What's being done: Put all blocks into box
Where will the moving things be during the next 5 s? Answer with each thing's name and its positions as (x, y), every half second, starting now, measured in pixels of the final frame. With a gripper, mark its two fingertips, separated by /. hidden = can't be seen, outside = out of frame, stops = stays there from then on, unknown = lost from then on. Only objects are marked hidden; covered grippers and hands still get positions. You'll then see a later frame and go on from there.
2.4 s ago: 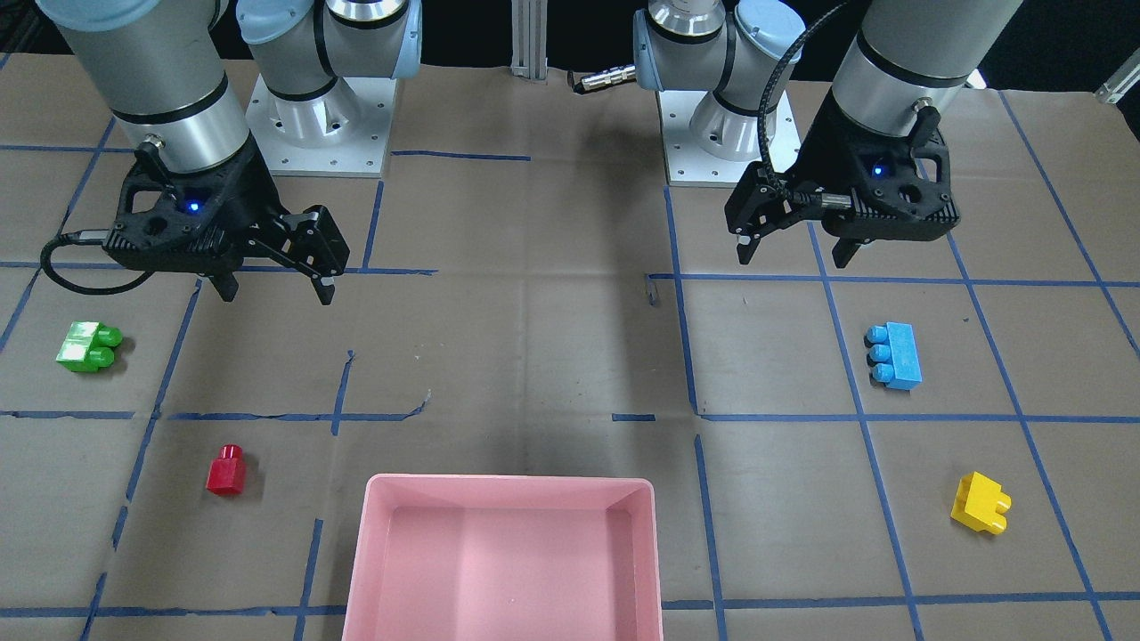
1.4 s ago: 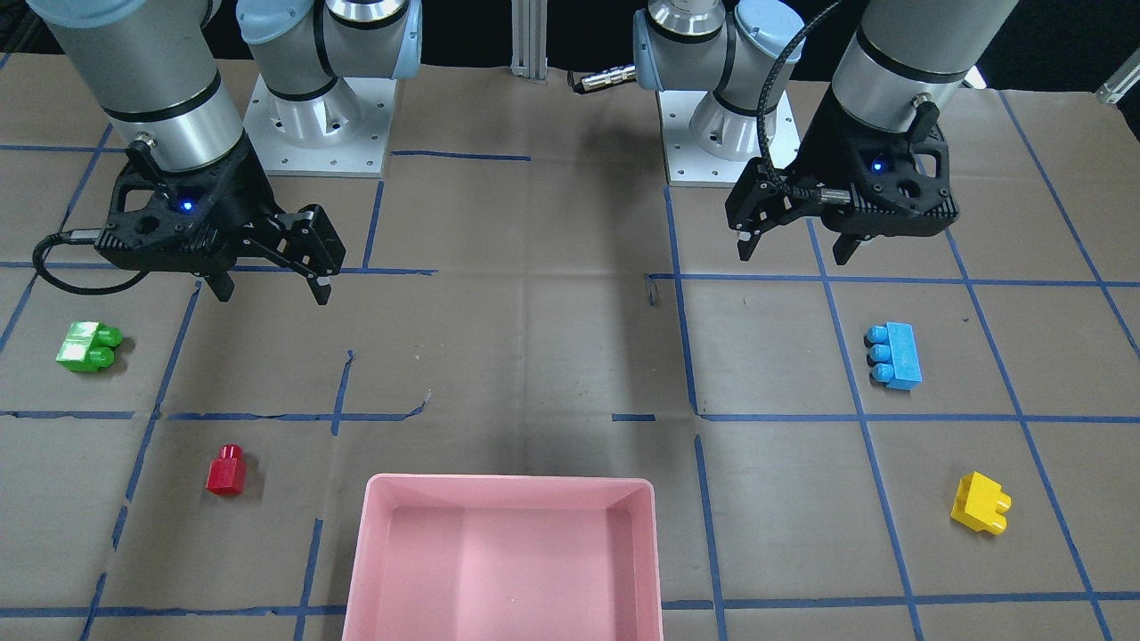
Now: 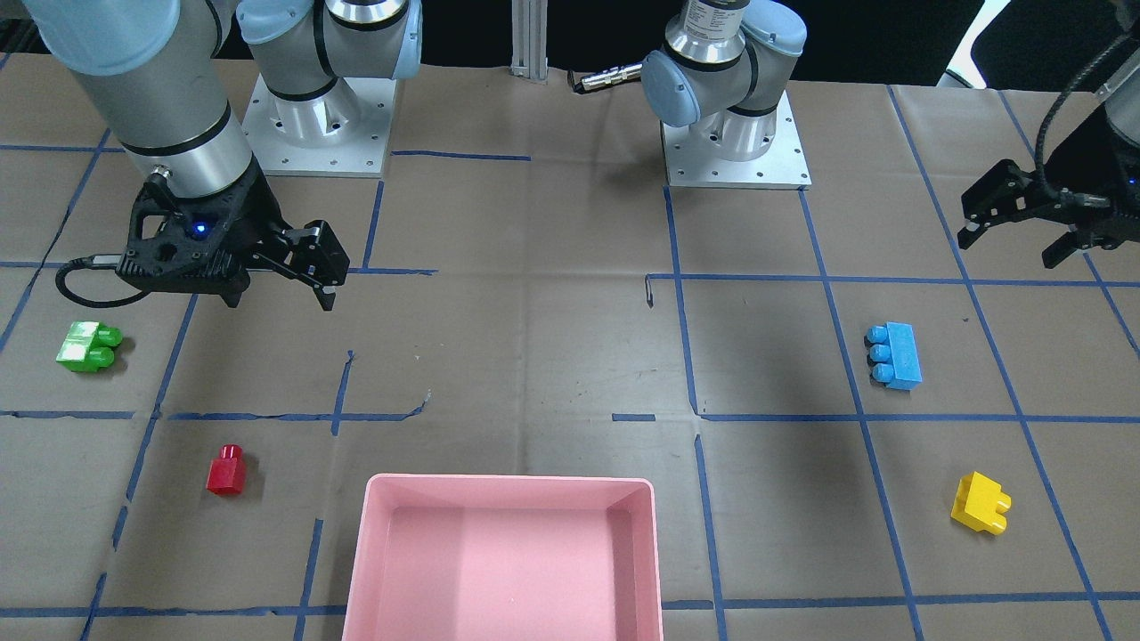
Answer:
green block: (89, 347) (89, 347) (89, 347) (89, 347) (89, 347) (89, 347) (85, 346) (78, 345) (54, 332) (18, 315) (59, 341)
blue block: (894, 356) (894, 356) (894, 356) (894, 356) (894, 356) (894, 356) (902, 357) (919, 359) (966, 347) (1021, 333) (998, 353)
robot's left gripper: (1053, 256)/(978, 239) (1030, 271)/(959, 256) (988, 310)/(923, 300) (955, 340)/(896, 331) (931, 363)/(874, 354) (916, 367)/(861, 357) (915, 373)/(863, 363) (912, 372)/(875, 365) (975, 364)/(933, 357) (1045, 343)/(996, 338) (1026, 380)/(971, 377)
robot's right gripper: (314, 306)/(226, 305) (178, 294)/(89, 296) (43, 303)/outside (82, 334)/(7, 334) (121, 351)/(53, 352) (114, 352)/(47, 352) (115, 350)/(50, 351) (118, 354)/(55, 354) (94, 344)/(64, 344) (25, 316)/(20, 317) (18, 338)/(11, 339)

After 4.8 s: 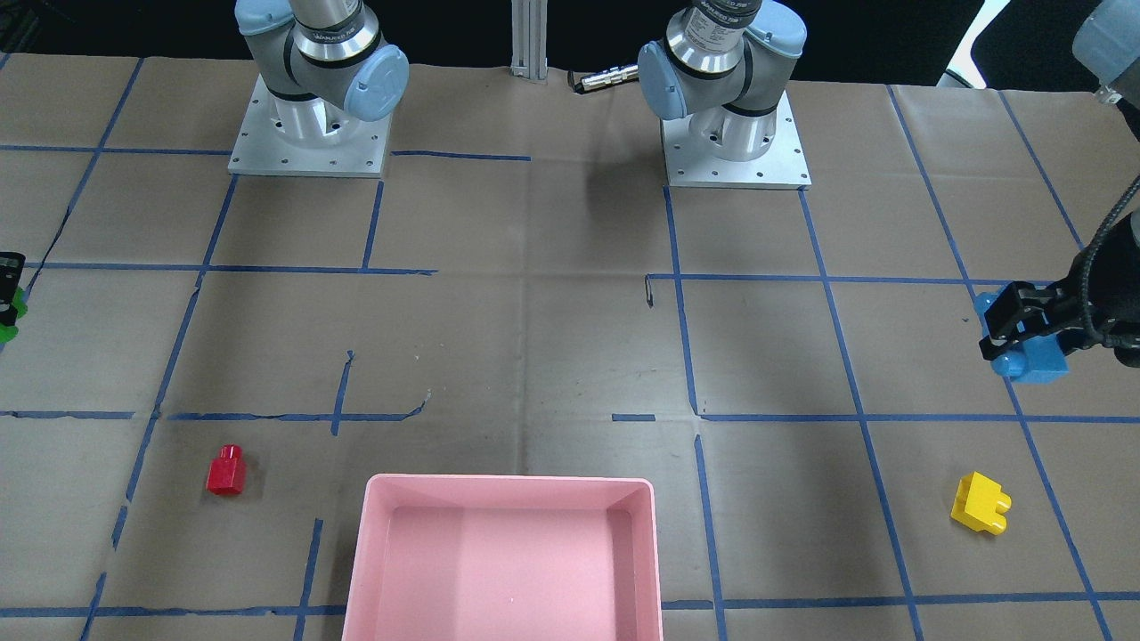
green block: (4, 315) (158, 386) (313, 456) (451, 524) (537, 583) (607, 632) hidden hidden hidden hidden (607, 636)
blue block: (1022, 340) (954, 376) (885, 413) (820, 447) (765, 474) (710, 503) (659, 539) (608, 574) (576, 590) (569, 579) (565, 572)
robot's left gripper: (1039, 358)/(986, 354) (982, 426)/(923, 424) (888, 455)/(827, 455) (855, 464)/(796, 466) (835, 482)/(777, 486) (722, 513)/(663, 522) (605, 555)/(549, 568) (589, 573)/(526, 588) (644, 559)/(554, 579) (832, 484)/(738, 499) (1039, 458)/(947, 452)
robot's right gripper: (10, 323)/(4, 324) (114, 371)/(108, 374) (325, 411)/(320, 415) (445, 484)/(435, 499) (455, 467)/(407, 537) (286, 481)/(201, 547) (211, 474)/(114, 503) (238, 481)/(154, 490) (253, 464)/(179, 468) (252, 471)/(184, 475) (239, 478)/(209, 479)

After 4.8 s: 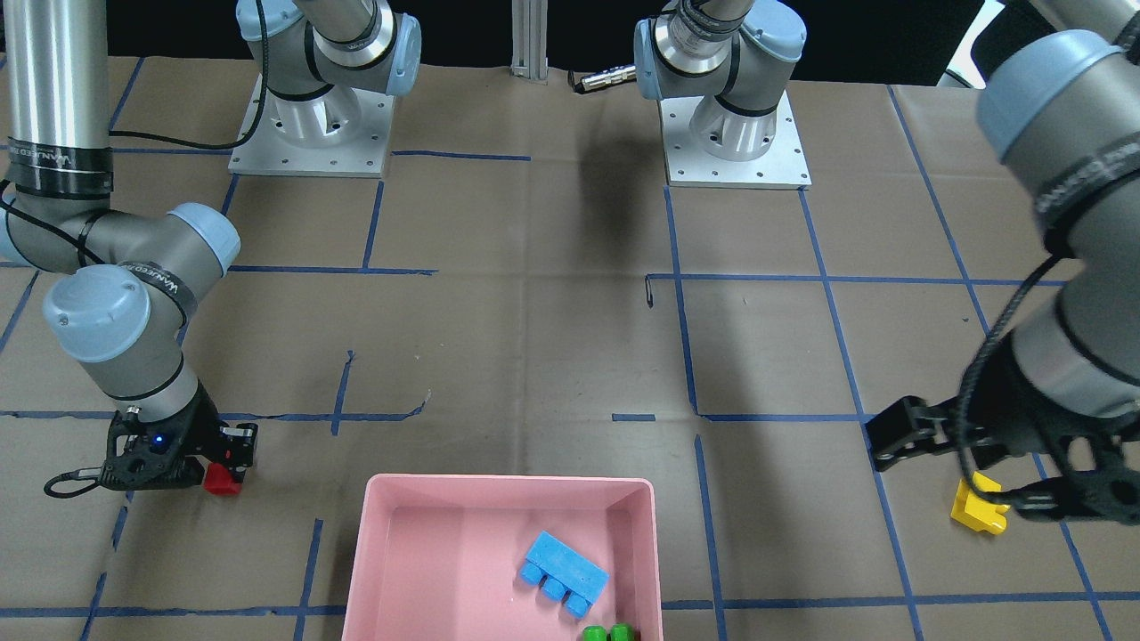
red block: (223, 472) (265, 480) (307, 487) (356, 507) (430, 561) (489, 606) (486, 611) (483, 617) stops
yellow block: (980, 502) (980, 502) (980, 502) (980, 502) (980, 502) (981, 502) (990, 504) (999, 506) (1037, 480) (1025, 456) (878, 492)
robot's left gripper: (964, 462)/(871, 464) (1131, 460)/(1039, 435) (1137, 482)/(1054, 434) (1095, 513)/(1020, 469) (1036, 517)/(968, 479) (1016, 523)/(951, 487) (1010, 521)/(948, 488) (1003, 518)/(960, 496) (1064, 495)/(1015, 473) (1091, 446)/(1034, 429) (908, 470)/(849, 471)
robot's right gripper: (243, 476)/(200, 478) (229, 484)/(201, 485) (233, 481)/(202, 486) (406, 511)/(376, 534) (515, 546)/(477, 595) (515, 491)/(457, 560) (413, 358)/(341, 409) (360, 214)/(270, 231) (323, 151)/(235, 152) stops

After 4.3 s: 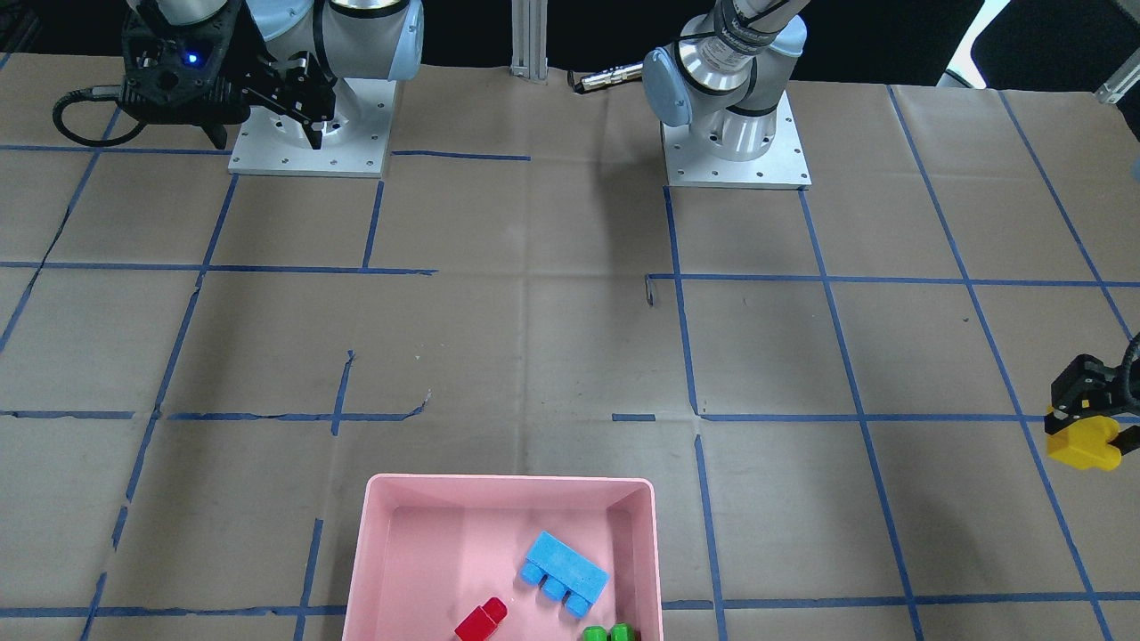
yellow block: (1083, 442) (936, 478) (789, 514) (642, 550) (601, 577) (571, 602) (542, 627) stops
robot's left gripper: (1100, 454)/(1045, 434) (1003, 457)/(944, 450) (754, 487)/(695, 497) (627, 556)/(572, 569) (610, 584)/(557, 598) (639, 573)/(555, 591) (747, 458)/(652, 461) (813, 325)/(722, 312) (811, 265)/(724, 248) stops
robot's right gripper: (317, 147)/(230, 146) (318, 147)/(231, 147) (318, 148)/(231, 148) (317, 161)/(230, 161) (315, 207)/(229, 208) (317, 212)/(231, 213) stops

